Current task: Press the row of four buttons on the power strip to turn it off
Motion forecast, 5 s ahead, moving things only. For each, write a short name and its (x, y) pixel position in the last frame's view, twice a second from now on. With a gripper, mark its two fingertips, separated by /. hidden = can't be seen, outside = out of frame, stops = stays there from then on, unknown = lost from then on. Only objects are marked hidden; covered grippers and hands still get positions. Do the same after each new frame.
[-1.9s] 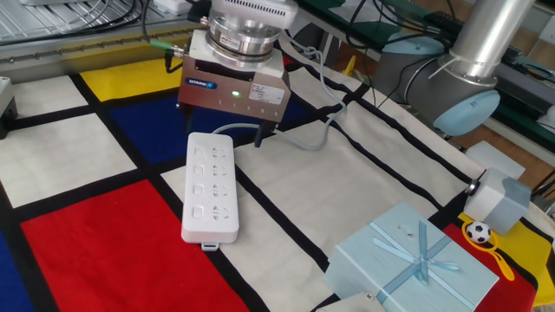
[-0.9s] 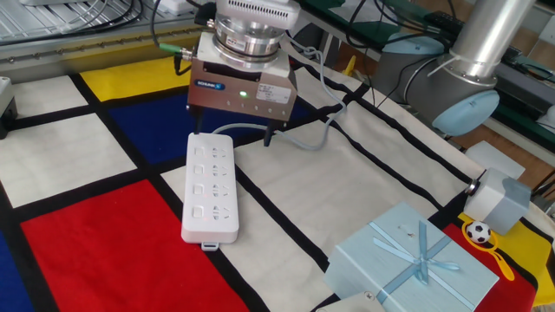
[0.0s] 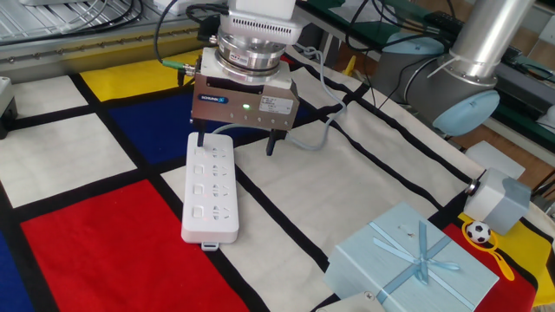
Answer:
gripper: (256, 152)/(208, 144) (259, 153)/(212, 147) (256, 157)/(209, 151) (254, 158)/(207, 151) (254, 160)/(207, 153) (254, 149)/(206, 142) (251, 158)/(201, 151) (248, 167)/(197, 159) (247, 172)/(196, 164) stops

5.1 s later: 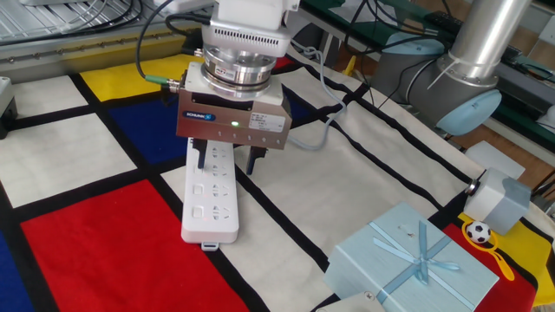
gripper: (247, 171)/(196, 164) (247, 173)/(196, 165) (244, 174)/(194, 166) (244, 174)/(194, 166) (245, 175)/(194, 167) (245, 175)/(194, 168) (246, 175)/(195, 168) (247, 174)/(196, 166) (248, 169)/(197, 162) (251, 172)/(198, 165) (248, 183)/(195, 175)

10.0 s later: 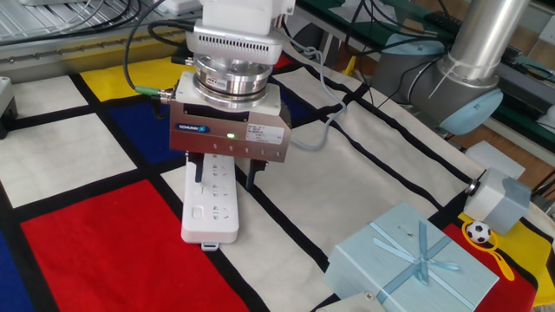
gripper: (247, 184)/(194, 177) (249, 179)/(195, 174) (251, 180)/(197, 175) (254, 199)/(197, 193) (251, 217)/(193, 210) (247, 217)/(190, 210) (245, 216)/(187, 208) (244, 215)/(186, 207) (243, 215)/(186, 207) (245, 216)/(188, 208) (249, 216)/(192, 209)

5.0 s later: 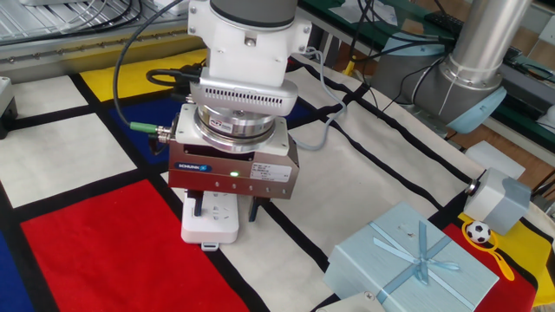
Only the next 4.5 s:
gripper: (249, 216)/(192, 209) (248, 216)/(191, 209) (248, 218)/(191, 210) (247, 214)/(190, 206) (248, 209)/(189, 200) (230, 209)/(168, 188) (202, 190)/(142, 162) (177, 172)/(125, 139) (193, 150)/(146, 116) (206, 152)/(160, 121)

